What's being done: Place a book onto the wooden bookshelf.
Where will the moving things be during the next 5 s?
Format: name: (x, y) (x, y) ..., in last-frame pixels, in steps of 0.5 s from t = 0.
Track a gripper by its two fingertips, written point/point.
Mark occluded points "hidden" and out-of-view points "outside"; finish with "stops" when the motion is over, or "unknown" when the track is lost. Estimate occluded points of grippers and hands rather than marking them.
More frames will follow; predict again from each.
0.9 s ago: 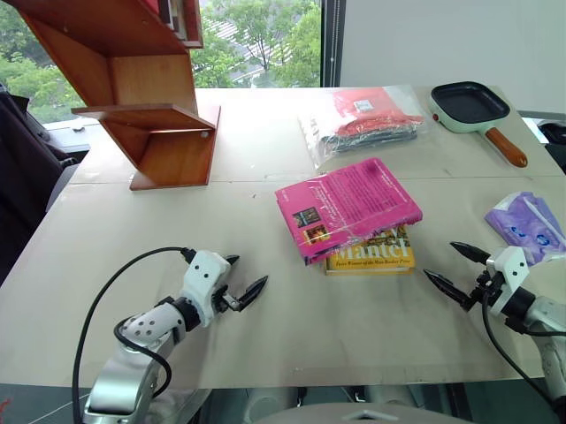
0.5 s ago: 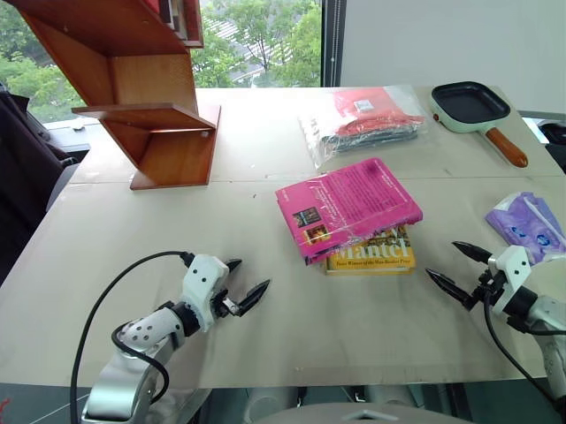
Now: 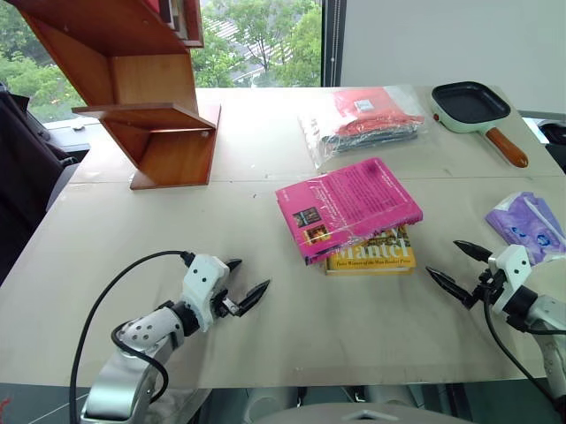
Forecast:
pink book: (346, 208) (344, 207) (346, 207) (340, 208) (340, 208) (341, 208) (347, 208) (347, 205) (345, 200) (342, 192) (326, 135)
left gripper: (241, 261)/(270, 280) (236, 241)/(261, 270) (239, 223)/(262, 256) (247, 225)/(267, 261) (262, 230)/(282, 263) (288, 236)/(311, 253) (307, 231)/(307, 249) (311, 212)/(307, 231) (310, 189)/(308, 209) (308, 189)/(307, 204) (306, 146)/(300, 149)
right gripper: (454, 241)/(425, 266) (446, 212)/(438, 219) (418, 196)/(416, 200) (414, 230)/(412, 235) (420, 241)/(418, 246) (431, 237)/(426, 247) (449, 235)/(438, 272) (462, 234)/(448, 278) (473, 234)/(457, 279) (478, 230)/(460, 273) (480, 209)/(462, 250)

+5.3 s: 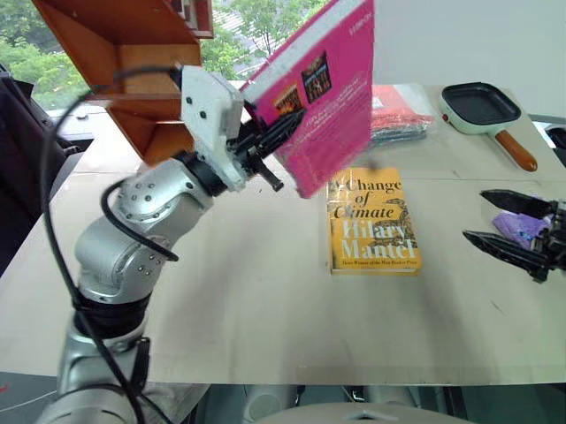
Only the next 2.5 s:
pink book: (314, 91) (207, 24) (170, 68) (160, 80) (138, 70) (130, 77)
left gripper: (305, 110)/(294, 104) (152, 13)/(156, 26) (143, 63)/(146, 84) (152, 73)/(154, 92) (135, 62)/(137, 82) (129, 69)/(131, 87)
right gripper: (480, 193)/(463, 232) (453, 174)/(441, 210) (447, 157)/(437, 191) (450, 118)/(441, 150) (440, 110)/(434, 139) (436, 109)/(430, 137)

